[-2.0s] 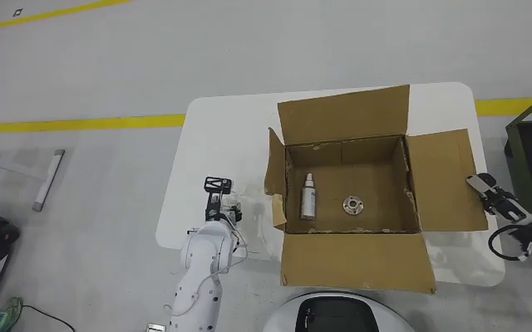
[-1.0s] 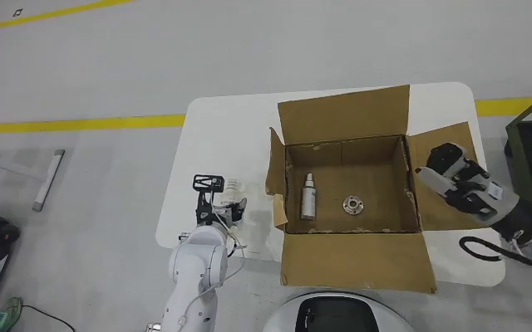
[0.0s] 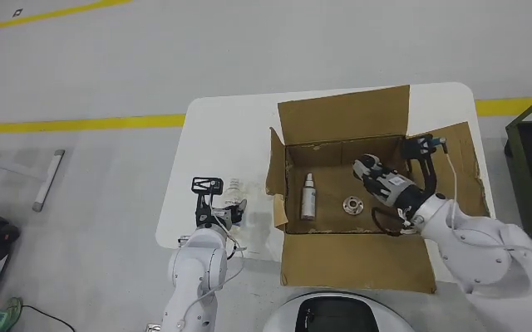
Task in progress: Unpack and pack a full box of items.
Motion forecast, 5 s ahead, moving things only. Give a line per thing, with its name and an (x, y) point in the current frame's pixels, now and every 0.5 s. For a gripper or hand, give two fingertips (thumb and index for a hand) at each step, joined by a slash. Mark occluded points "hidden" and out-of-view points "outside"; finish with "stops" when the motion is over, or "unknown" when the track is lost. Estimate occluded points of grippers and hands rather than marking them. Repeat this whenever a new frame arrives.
white spray bottle: (308, 198) (308, 198) (308, 198) (308, 198) (308, 198) (308, 198) (308, 198) (312, 191) (329, 169) (351, 166) (416, 134)
robot's right gripper: (352, 163)/(352, 163) (326, 169)/(326, 169) (319, 180)/(319, 180) (312, 181)/(317, 181) (303, 187)/(323, 188) (299, 191)/(325, 191) (303, 192)/(321, 192) (304, 190)/(317, 190) (324, 156)/(337, 158) (349, 151)/(357, 154) (420, 115)/(422, 119)

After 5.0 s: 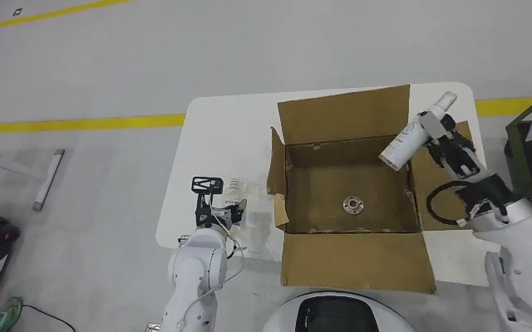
white spray bottle: (416, 134) hidden (493, 218) (470, 233) (454, 232) (440, 229) (438, 230) hidden hidden hidden hidden
robot's right gripper: (420, 115)/(422, 119) outside (487, 204)/(503, 205) (462, 216)/(478, 217) (445, 216)/(471, 215) outside (432, 116)/(433, 116) (372, 161)/(373, 161) (368, 164)/(369, 164) (351, 186)/(351, 186) (342, 198)/(355, 192)

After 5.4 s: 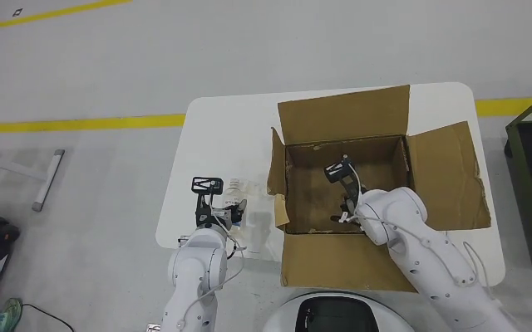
round metal flange: hidden hidden hidden hidden (352, 161) (442, 140) (509, 192) hidden hidden hidden hidden
robot's right gripper: (340, 203)/(362, 193) (343, 206)/(362, 197) (345, 205)/(358, 199) (344, 190)/(350, 187) (353, 155)/(356, 155) (449, 133)/(447, 135) (515, 184)/(519, 187) (479, 211)/(486, 214) (466, 212)/(479, 216) (463, 195)/(489, 202) outside

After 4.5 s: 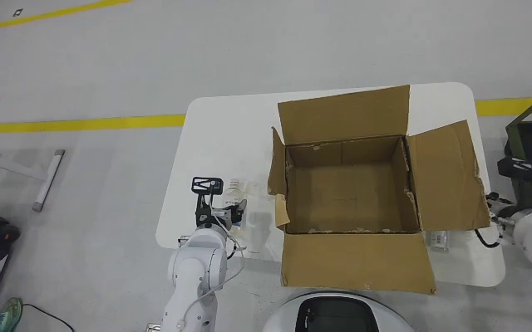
clear plastic bottle with blue and white label: (234, 205) (234, 205) (234, 205) (234, 205) (234, 205) (234, 205) (233, 206) (228, 200) (217, 184) (229, 155) (280, 147)
robot's left gripper: (199, 200)/(248, 203) (199, 200)/(248, 203) (199, 200)/(248, 203) (199, 198)/(247, 201) (200, 200)/(245, 209) (203, 208)/(245, 204) (207, 209)/(249, 211) (214, 216)/(247, 219) (211, 206)/(234, 206) (208, 160)/(237, 160) (268, 152)/(301, 161)
robot's right gripper: (463, 195)/(489, 202) outside (525, 126)/(526, 126) (494, 124)/(494, 124) (475, 126)/(475, 125) (464, 132)/(464, 132) (465, 134)/(465, 134) (463, 133)/(463, 133) (470, 127)/(471, 127) outside outside

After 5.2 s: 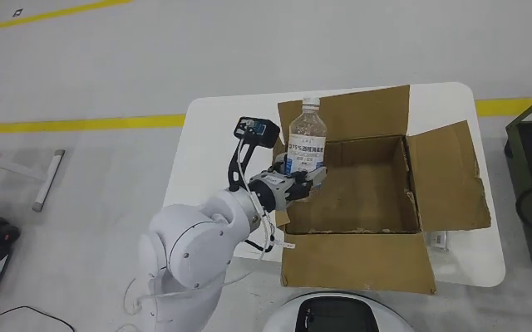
clear plastic bottle with blue and white label: (306, 151) (312, 154) (287, 159) (300, 163) (324, 166) (347, 169) (346, 177) (338, 183) (332, 187) (338, 193) (340, 196)
robot's left gripper: (293, 162)/(324, 171) (298, 166)/(329, 175) (278, 172)/(307, 174) (267, 176)/(295, 175) (339, 174)/(373, 180) (335, 185)/(367, 189) (335, 193)/(365, 195) (318, 196)/(344, 194) (316, 200)/(342, 197) (304, 196)/(355, 193) (297, 163)/(358, 166)
robot's right gripper: outside (528, 121)/(529, 121) (507, 121)/(508, 121) (498, 122)/(498, 122) (526, 117)/(526, 117) (530, 119)/(530, 119) (513, 120)/(514, 120) (512, 119)/(512, 119) (513, 118)/(514, 118) (520, 124)/(520, 125) (528, 164)/(529, 164)

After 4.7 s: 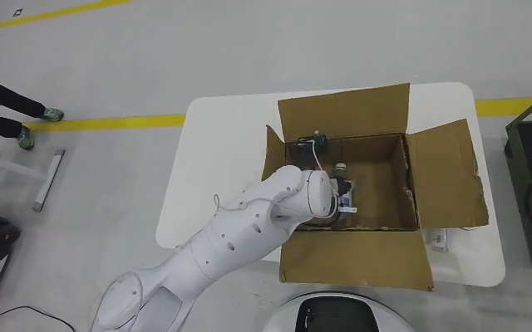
robot's left gripper: (303, 186)/(357, 184) (280, 147)/(343, 156) (229, 151)/(289, 149) (209, 157)/(267, 147) stops
robot's right gripper: outside (504, 180)/(505, 180) (491, 190)/(491, 190) (463, 212)/(473, 214) (478, 202)/(496, 211) (466, 220)/(476, 229) (442, 220)/(461, 229) (435, 219)/(460, 226) (427, 220)/(461, 228) (421, 223)/(454, 229) (427, 226)/(443, 229)

